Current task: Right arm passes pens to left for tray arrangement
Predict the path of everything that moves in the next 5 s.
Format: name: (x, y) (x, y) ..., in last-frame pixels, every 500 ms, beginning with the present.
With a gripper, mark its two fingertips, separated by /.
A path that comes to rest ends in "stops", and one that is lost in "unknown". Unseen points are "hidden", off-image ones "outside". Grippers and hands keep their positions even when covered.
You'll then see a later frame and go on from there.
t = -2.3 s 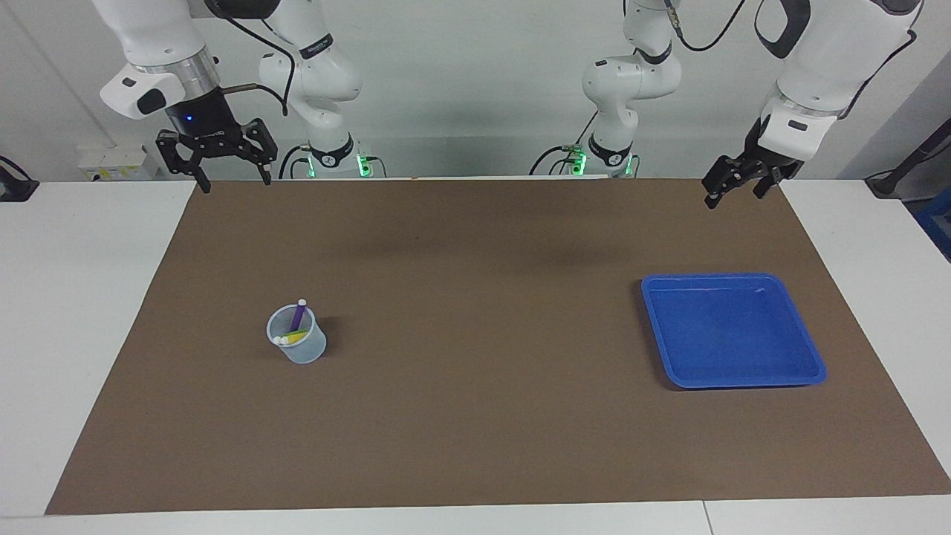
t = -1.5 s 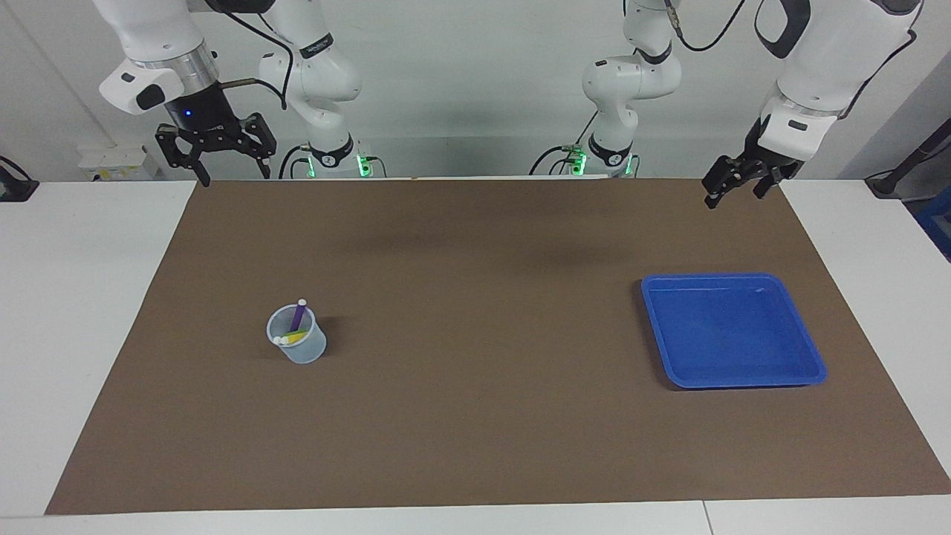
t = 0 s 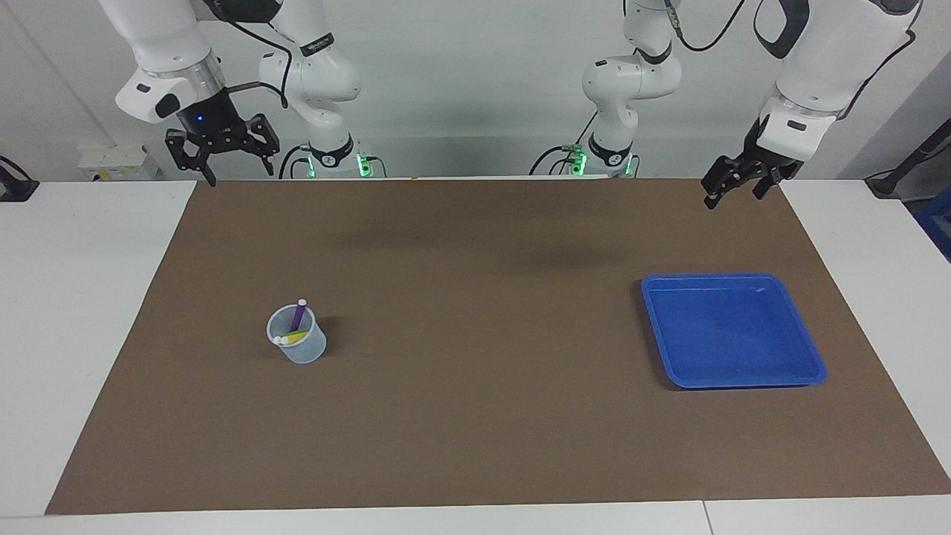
robot's left gripper: (713, 205)/(758, 195) (714, 207)/(759, 197) (714, 209)/(754, 195) (697, 212)/(735, 194) (693, 214)/(727, 194) (692, 215)/(726, 194) (685, 215)/(720, 194) stops
robot's right gripper: (216, 182)/(270, 172) (235, 242)/(285, 231) (262, 287)/(307, 274) (278, 301)/(320, 287) (279, 312)/(319, 297) (284, 311)/(313, 300) (295, 310)/(320, 300) (294, 310)/(317, 301) (290, 310)/(310, 302) stops

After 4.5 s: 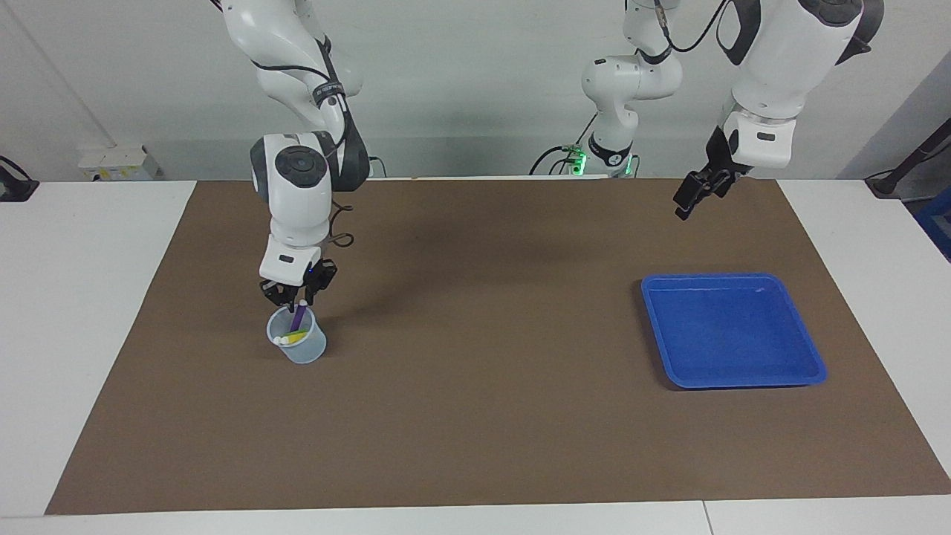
purple pen: (296, 324) (296, 324) (296, 324) (296, 324) (296, 324) (288, 310) (275, 266) (312, 231) (378, 222) (432, 220) (456, 217)
robot's left gripper: (684, 215)/(718, 194) (684, 216)/(718, 194) (674, 217)/(704, 195) (669, 218)/(695, 194) (656, 219)/(677, 193) (647, 222)/(660, 193) (615, 225)/(617, 194) (584, 240)/(569, 207) (527, 234)/(504, 202) (476, 221)/(454, 190) (466, 232)/(446, 203)
robot's right gripper: (291, 310)/(308, 303) (291, 310)/(308, 303) (293, 309)/(307, 304) (293, 309)/(308, 304) (295, 309)/(304, 306) (286, 299)/(295, 296) (255, 234)/(266, 231) (290, 202)/(299, 199) (383, 201)/(391, 200) (435, 195)/(443, 196) (439, 197)/(446, 197)

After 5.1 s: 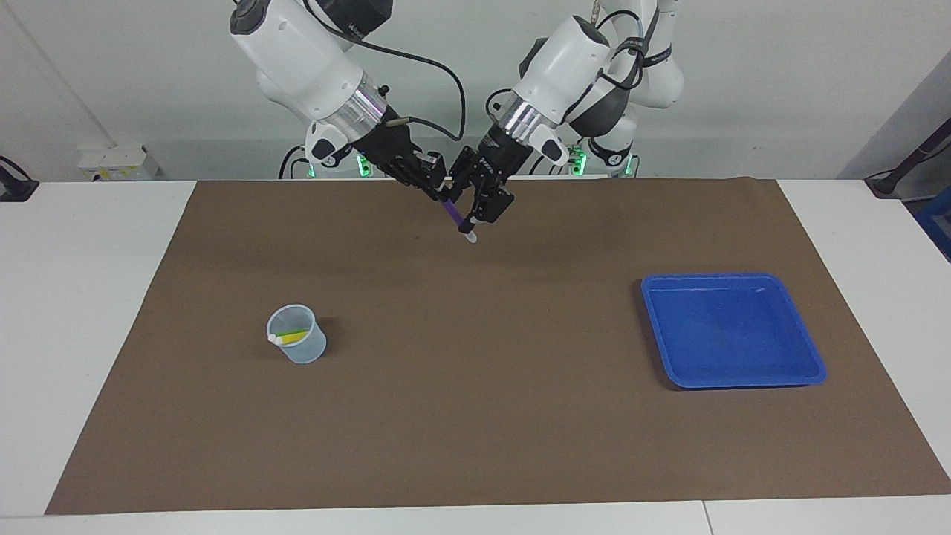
purple pen: (456, 217) (456, 217) (456, 217) (458, 219) (480, 223) (513, 222) (595, 236) (681, 252) (748, 264) (773, 299) (776, 324)
robot's left gripper: (464, 232)/(446, 206) (453, 224)/(449, 219) (453, 225)/(449, 219) (454, 226)/(452, 220) (475, 231)/(475, 226) (507, 229)/(510, 225) (584, 239)/(590, 237) (675, 251)/(682, 250) (741, 262)/(749, 261) (768, 298)/(776, 297) (782, 327)/(790, 326)
robot's right gripper: (439, 197)/(446, 197) (439, 197)/(446, 197) (438, 196)/(448, 197) (409, 199)/(442, 201) (290, 232)/(331, 224) (257, 292)/(297, 270) (269, 331)/(298, 299) (268, 346)/(293, 313) (272, 351)/(296, 318) (276, 349)/(298, 318) (283, 343)/(295, 326)

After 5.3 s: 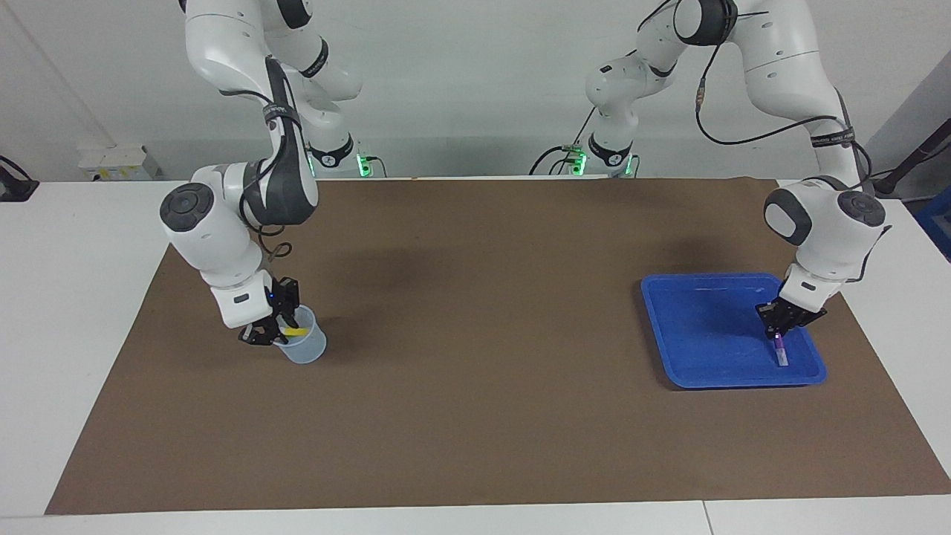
yellow pen: (296, 333) (296, 330) (297, 322) (305, 288) (325, 258) (365, 261) (427, 261) (475, 256) (485, 251) stops
robot's left gripper: (773, 336)/(781, 336) (771, 338)/(785, 337) (765, 333)/(806, 329) (763, 326)/(801, 320) (712, 307)/(741, 292) (631, 297)/(651, 272) (588, 290)/(593, 255) (522, 279)/(515, 242) (498, 281)/(491, 245) (491, 279)/(485, 251) (484, 266)/(483, 259)
robot's right gripper: (284, 342)/(294, 328) (286, 332)/(291, 325) (284, 312)/(290, 305) (286, 257)/(293, 250) (303, 248)/(311, 242) (341, 252)/(350, 247) (416, 250)/(424, 246) (464, 244)/(472, 242) (472, 239)/(481, 237) stops

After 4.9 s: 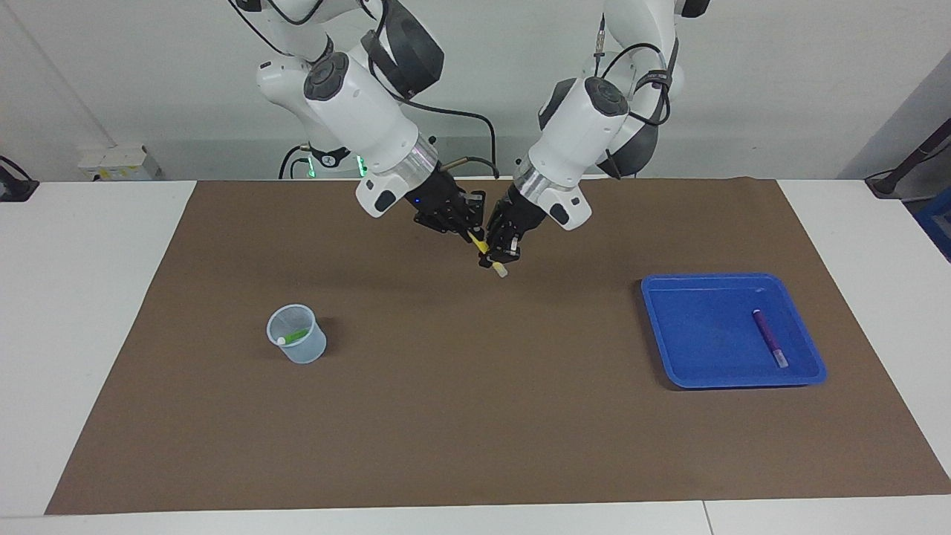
yellow pen: (486, 250) (486, 250) (487, 250) (505, 242) (565, 251) (625, 261) (679, 267) (729, 302) (748, 323) (753, 328) (755, 331)
robot's left gripper: (484, 267)/(483, 259) (484, 266)/(484, 259) (484, 265)/(484, 258) (499, 256)/(502, 250) (559, 262)/(564, 258) (634, 276)/(640, 273) (703, 284)/(710, 282) (732, 315)/(739, 314) (744, 334)/(752, 333) (749, 339)/(756, 338) (753, 339)/(760, 338)
robot's right gripper: (473, 239)/(481, 237) (473, 239)/(481, 237) (447, 241)/(487, 234) (345, 265)/(391, 250) (267, 303)/(312, 287) (264, 331)/(306, 317) (260, 340)/(293, 329) (263, 344)/(293, 334) (264, 351)/(292, 343) (271, 349)/(292, 343) (275, 345)/(290, 342)

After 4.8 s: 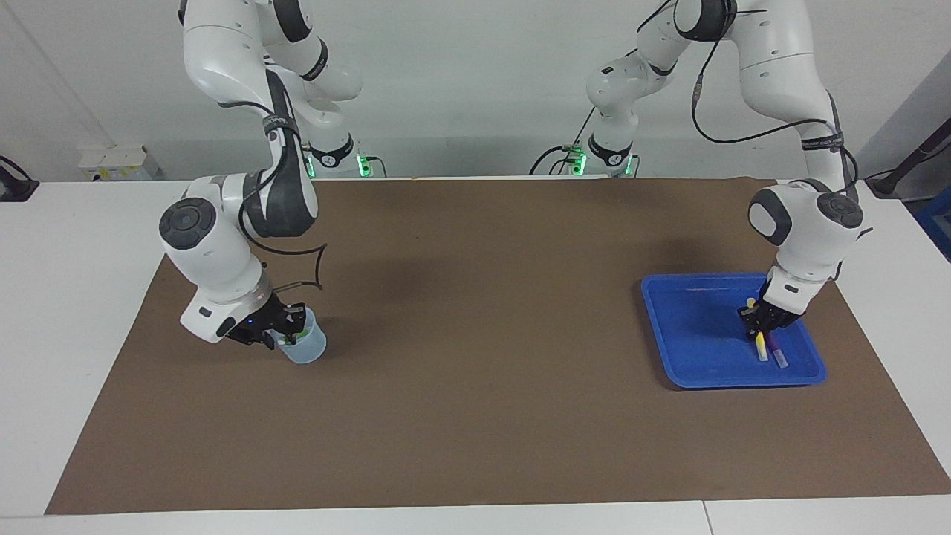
green pen: (299, 336) (300, 333) (293, 325) (294, 296) (345, 272) (386, 257) (427, 255) (475, 250) stops
robot's left gripper: (754, 339)/(761, 338) (746, 340)/(761, 338) (742, 334)/(769, 330) (735, 333)/(761, 325) (686, 315)/(708, 292) (614, 299)/(627, 268) (560, 275)/(555, 239) (522, 259)/(506, 223) (489, 262)/(463, 229) (484, 262)/(460, 235) (474, 257)/(465, 244)
robot's right gripper: (273, 346)/(293, 341) (277, 345)/(286, 343) (271, 334)/(280, 332) (268, 279)/(278, 277) (306, 259)/(315, 259) (385, 258)/(391, 260) (440, 252)/(446, 255) (445, 253)/(450, 255) stops

